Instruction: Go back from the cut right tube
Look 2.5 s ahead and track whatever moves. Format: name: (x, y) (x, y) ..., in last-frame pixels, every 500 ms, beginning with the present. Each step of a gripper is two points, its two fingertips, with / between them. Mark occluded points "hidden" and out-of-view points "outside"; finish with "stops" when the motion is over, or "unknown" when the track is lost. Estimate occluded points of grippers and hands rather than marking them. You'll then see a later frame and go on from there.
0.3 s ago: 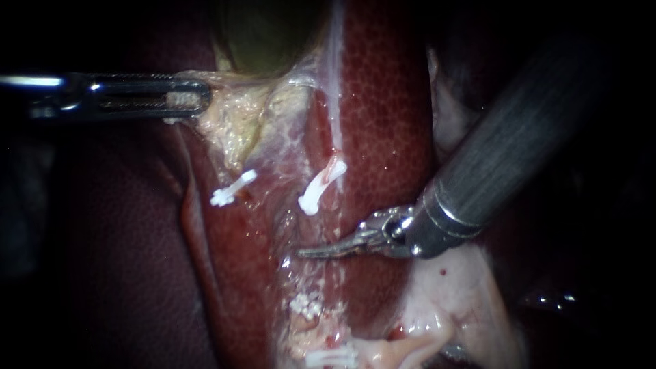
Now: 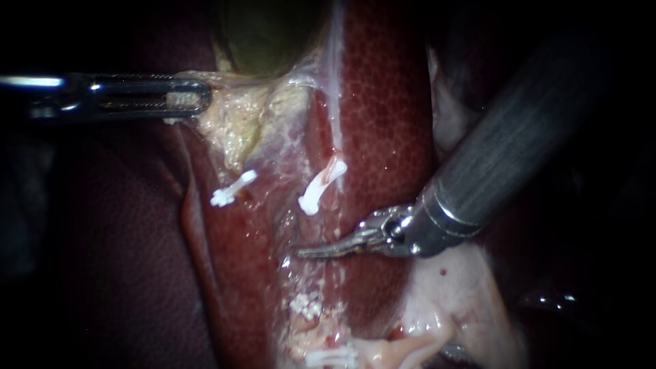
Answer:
green gallbladder with pale neck: (260, 68) (260, 68) (260, 68) (263, 70) (270, 77) (277, 82)
white surgical clip: (234, 189) (234, 189) (234, 189) (239, 192) (261, 201) (288, 209)
left gripper: (211, 94)/(209, 103) (211, 94)/(209, 103) (211, 94)/(209, 103) (218, 98)/(216, 107) (242, 114)/(240, 123) (268, 134)/(265, 142)
right gripper: (296, 250)/(298, 254) (306, 249)/(311, 268) (335, 232)/(343, 265) (376, 198)/(389, 242) (387, 186)/(403, 233) (388, 186)/(404, 233)

